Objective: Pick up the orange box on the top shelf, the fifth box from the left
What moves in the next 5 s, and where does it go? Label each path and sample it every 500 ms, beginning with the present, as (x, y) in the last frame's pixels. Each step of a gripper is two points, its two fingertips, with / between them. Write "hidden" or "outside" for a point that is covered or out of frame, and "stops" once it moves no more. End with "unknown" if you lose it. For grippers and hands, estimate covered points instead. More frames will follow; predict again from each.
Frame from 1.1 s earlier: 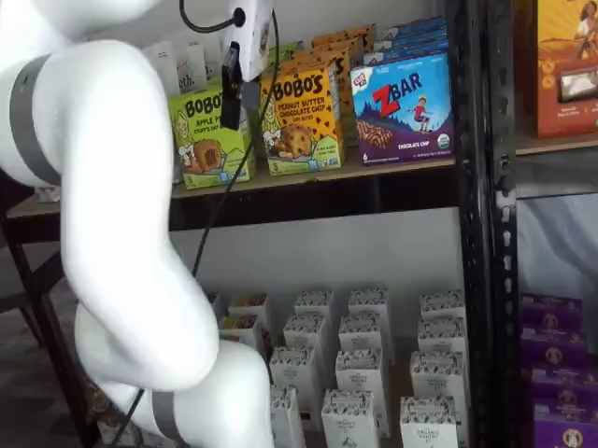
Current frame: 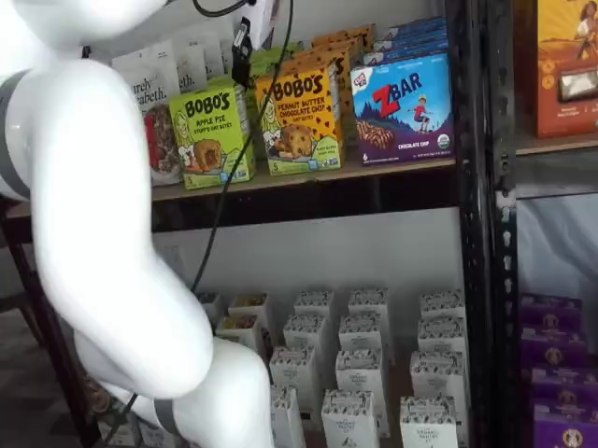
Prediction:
gripper: (242, 80)/(263, 47) (273, 82)/(290, 46) (292, 97)/(306, 62) (295, 102)/(308, 74) (298, 105)/(310, 82) (301, 108)/(312, 84) (305, 112)/(316, 88) (307, 111)/(314, 93) stops

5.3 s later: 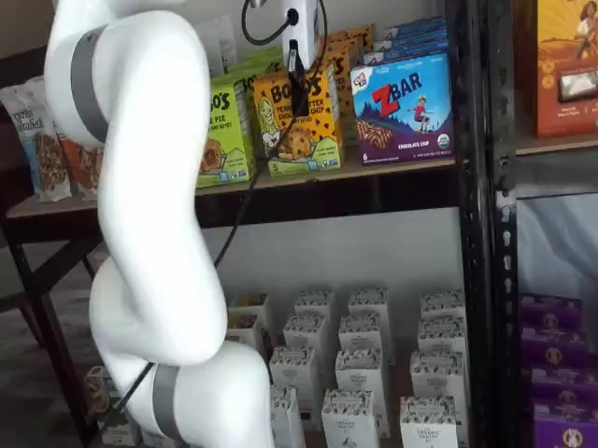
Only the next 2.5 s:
orange Bobo's peanut butter chocolate chip box: (300, 120) (299, 120) (295, 118) (283, 113) (260, 111) (249, 116)
gripper: (303, 110)/(311, 94) (305, 109)/(309, 98) (302, 106)/(307, 96) (288, 98)/(294, 89) (264, 96)/(271, 86) (253, 102)/(261, 92)

